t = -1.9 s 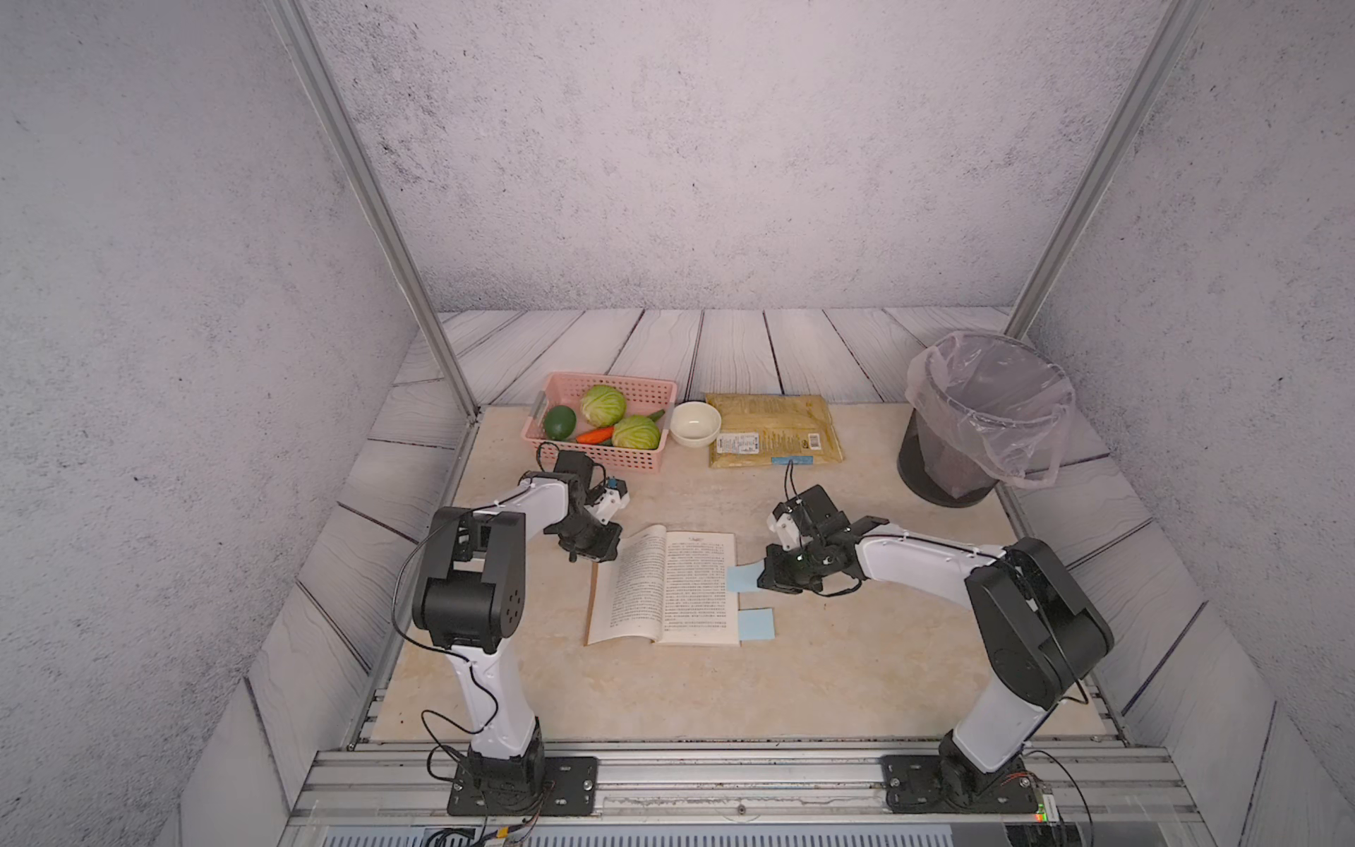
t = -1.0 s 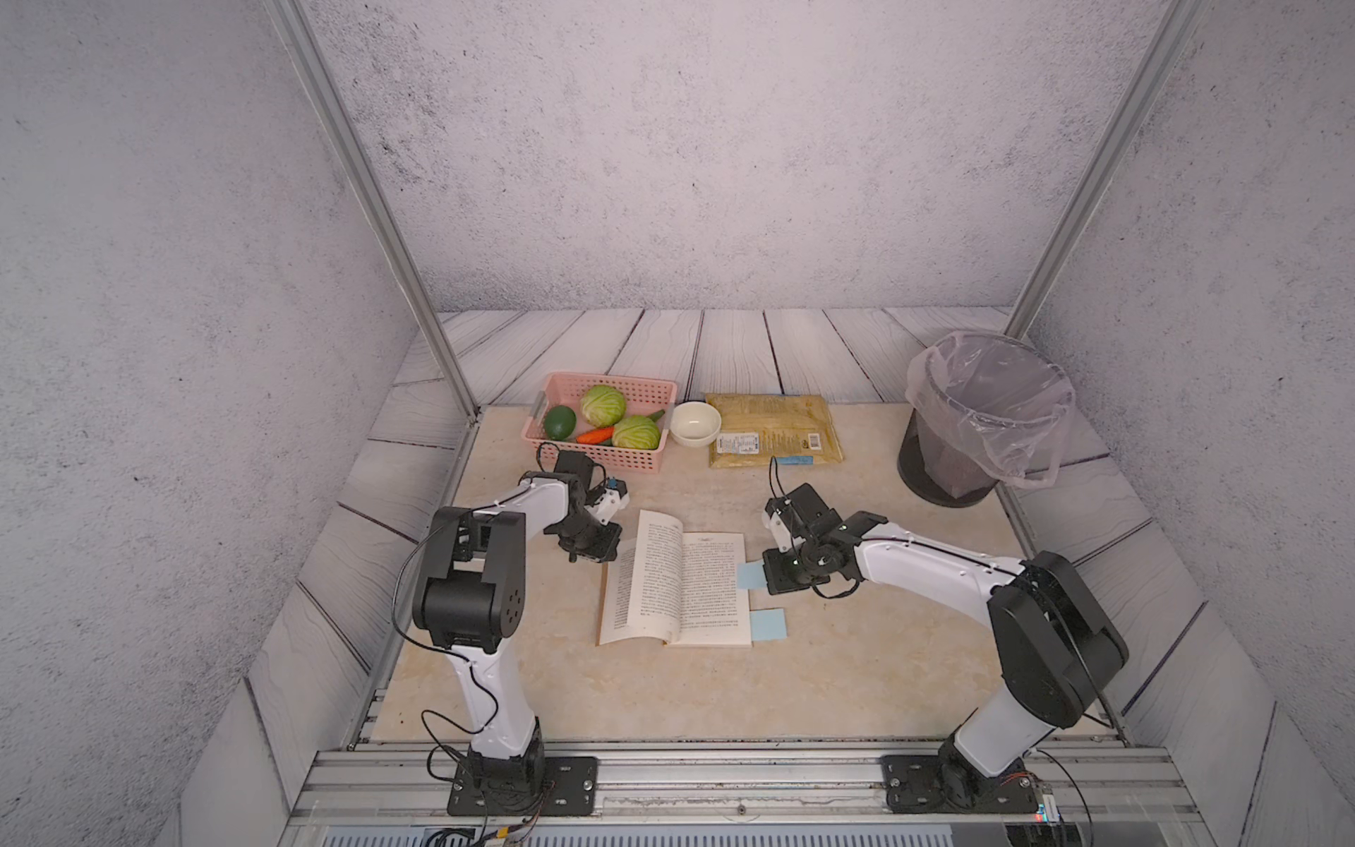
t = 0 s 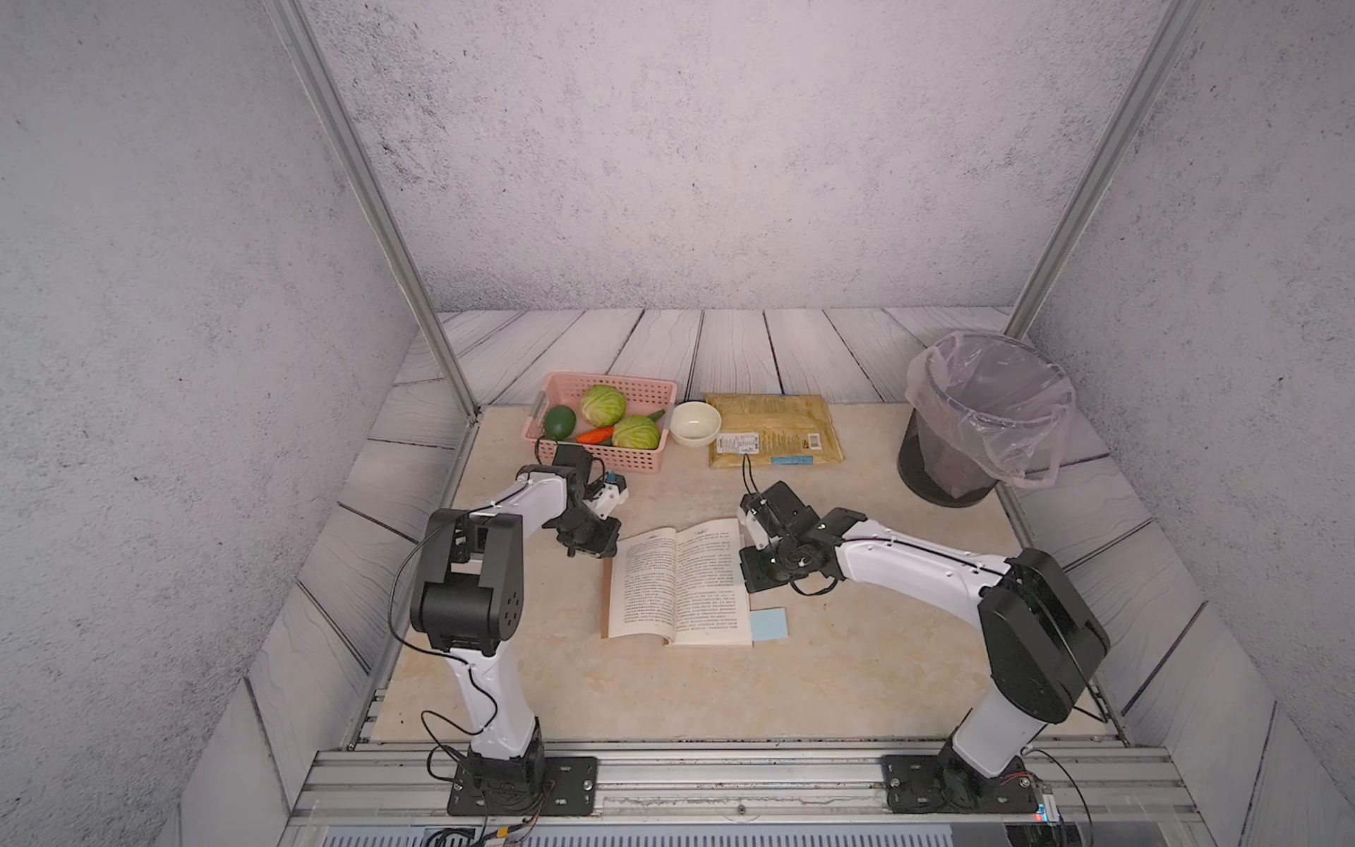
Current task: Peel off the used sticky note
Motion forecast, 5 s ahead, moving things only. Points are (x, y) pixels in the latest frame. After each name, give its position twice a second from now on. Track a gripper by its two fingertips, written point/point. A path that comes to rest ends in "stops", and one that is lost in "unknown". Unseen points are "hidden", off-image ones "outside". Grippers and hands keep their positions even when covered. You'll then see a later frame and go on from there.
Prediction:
robot's right gripper: (747, 576)/(747, 576) (748, 579)/(762, 576) (738, 568)/(762, 564) (728, 577)/(751, 578) (727, 580)/(749, 583) (725, 583)/(749, 585) (717, 582)/(740, 586) (735, 588)/(759, 590) (729, 584)/(753, 586) stops

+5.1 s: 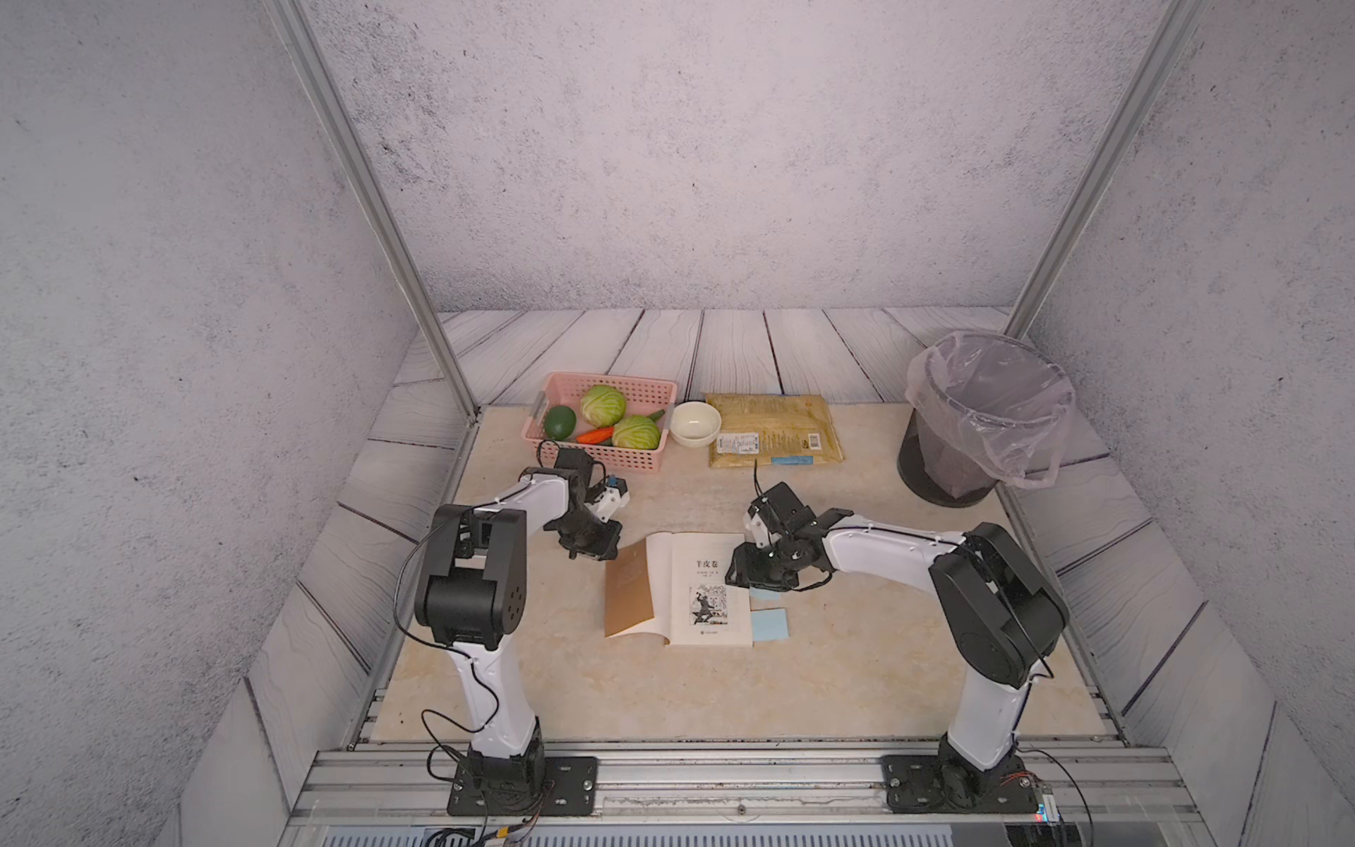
robot's left gripper: (613, 556)/(615, 556) (613, 556)/(615, 556) (613, 556)/(615, 556) (613, 556)/(615, 556) (613, 556)/(615, 556) (613, 556)/(615, 556) (613, 556)/(615, 556) (602, 551)/(606, 553) (591, 525)/(603, 529) (599, 513)/(613, 518) (623, 557)/(634, 562)
robot's right gripper: (727, 580)/(751, 583) (722, 582)/(746, 585) (710, 574)/(732, 580) (695, 562)/(714, 570) (684, 561)/(701, 570) (662, 569)/(678, 578) (655, 566)/(670, 579) stops

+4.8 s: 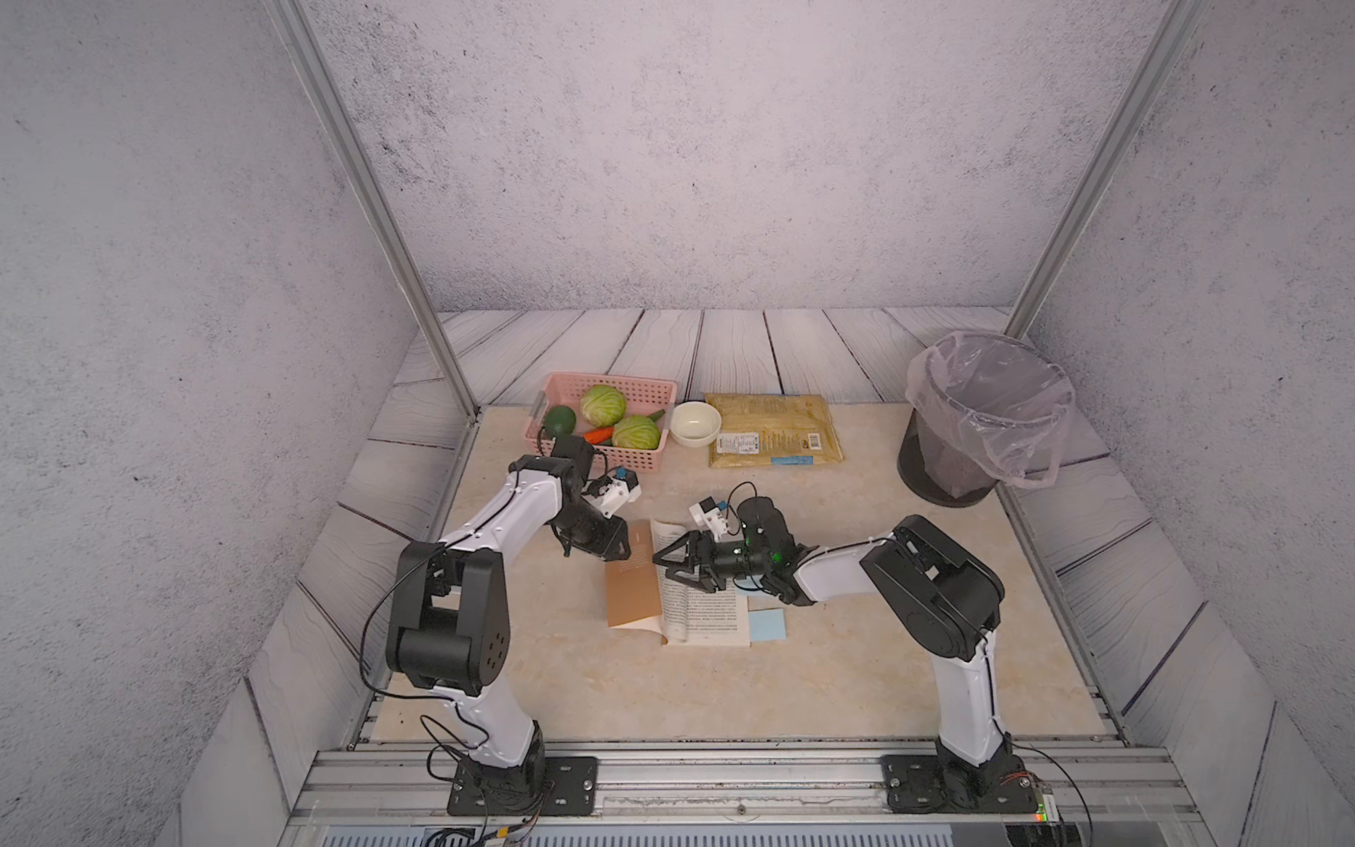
robot's left gripper: (617, 551)/(628, 556) (622, 566)/(633, 572) (619, 566)/(630, 572) (597, 536)/(611, 542) (605, 519)/(620, 525) (622, 527)/(637, 534) (633, 539)/(648, 547) (624, 550)/(638, 558) stops
robot's right gripper: (653, 561)/(665, 575) (653, 561)/(666, 576) (653, 560)/(665, 575) (646, 556)/(658, 570) (641, 557)/(654, 571) (636, 559)/(649, 573) (636, 560)/(648, 573) (652, 568)/(668, 576) (668, 593)/(668, 593) (657, 592)/(657, 592) (650, 592)/(650, 592)

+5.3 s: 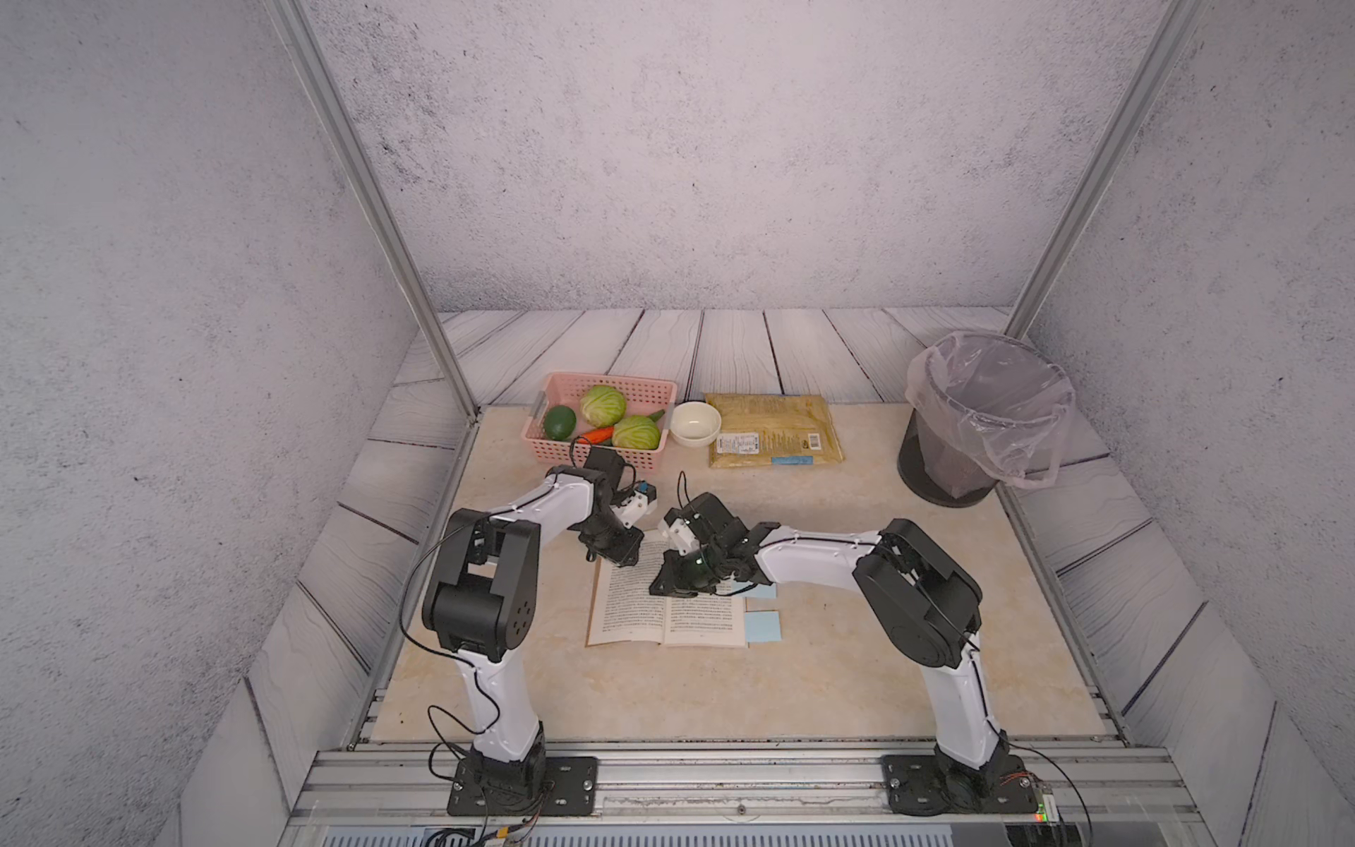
light blue sticky note: (754, 584) (754, 584) (754, 584) (754, 584) (755, 583) (768, 581) (867, 479) (987, 354) hidden hidden hidden
robot's right gripper: (650, 592)/(650, 592) (659, 589)/(660, 589) (751, 574)/(771, 578) (758, 592)/(781, 600) (765, 588)/(767, 589) (778, 584)/(779, 584) (828, 496)/(828, 497) (992, 359)/(992, 359) (975, 377)/(1005, 403) (933, 370)/(972, 395) (746, 603)/(781, 606)

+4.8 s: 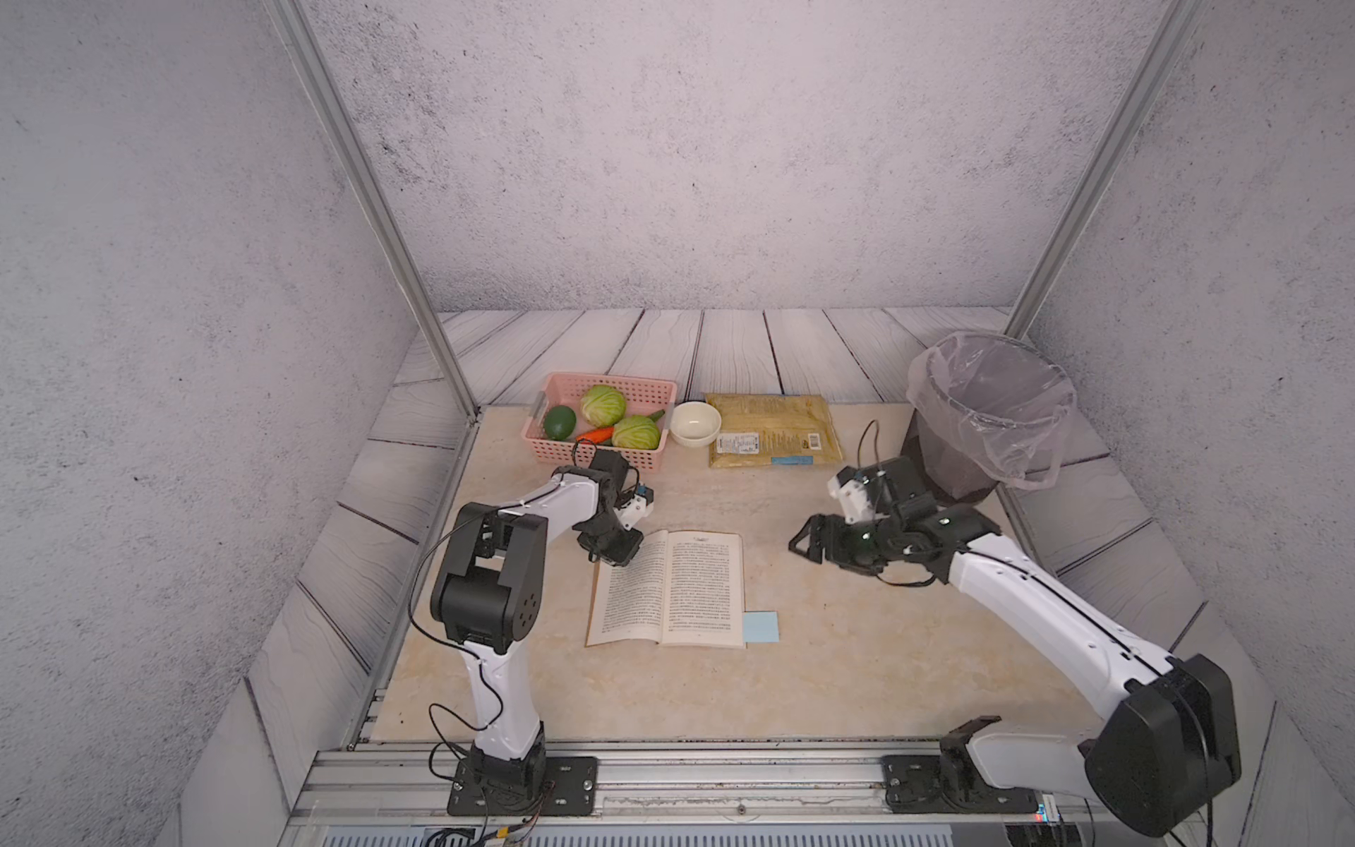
robot's left gripper: (624, 562)/(625, 562) (623, 562)/(625, 562) (623, 562)/(625, 562) (623, 562)/(625, 562) (623, 562)/(625, 562) (623, 562)/(625, 562) (623, 562)/(625, 562) (623, 561)/(625, 562) (623, 561)/(625, 562) (618, 559)/(620, 559) (585, 508)/(589, 509)
robot's right gripper: (790, 545)/(825, 555) (715, 603)/(747, 610) (709, 616)/(743, 622) (711, 625)/(746, 629) (696, 619)/(730, 622) (693, 616)/(728, 624) (668, 593)/(699, 603) (637, 596)/(668, 604) (618, 588)/(647, 595) (612, 592)/(639, 601) (611, 592)/(637, 600)

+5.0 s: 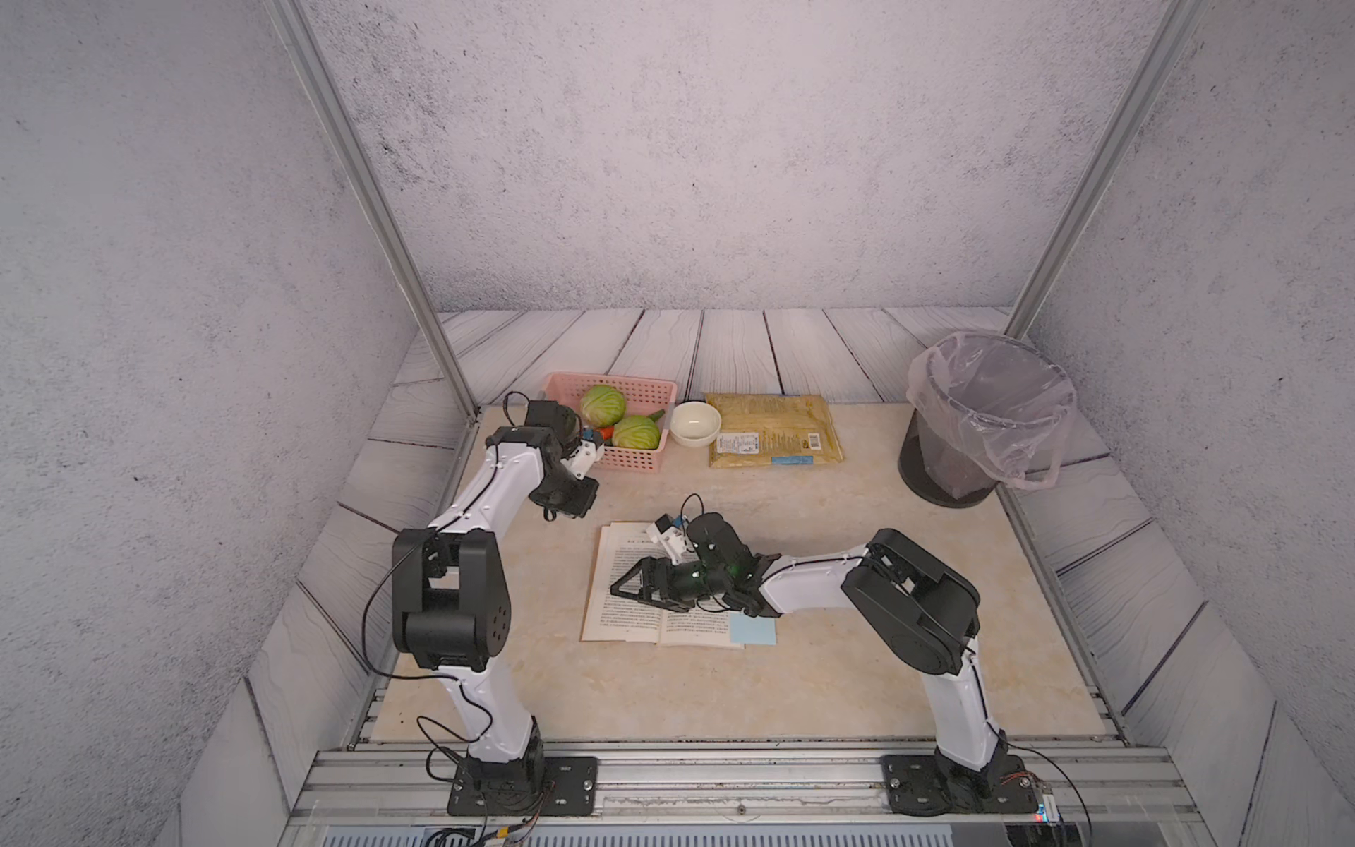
robot's left gripper: (583, 510)/(587, 511) (629, 549)/(631, 549) stops
robot's right gripper: (611, 592)/(637, 601) (611, 592)/(637, 600) (621, 588)/(649, 597) (734, 620)/(763, 629) (754, 642)/(782, 651) (750, 632)/(769, 639) (770, 627)/(770, 627) (810, 598)/(810, 598) (973, 407)/(973, 407) (1026, 371)/(1032, 377) (1004, 321)/(1037, 354)

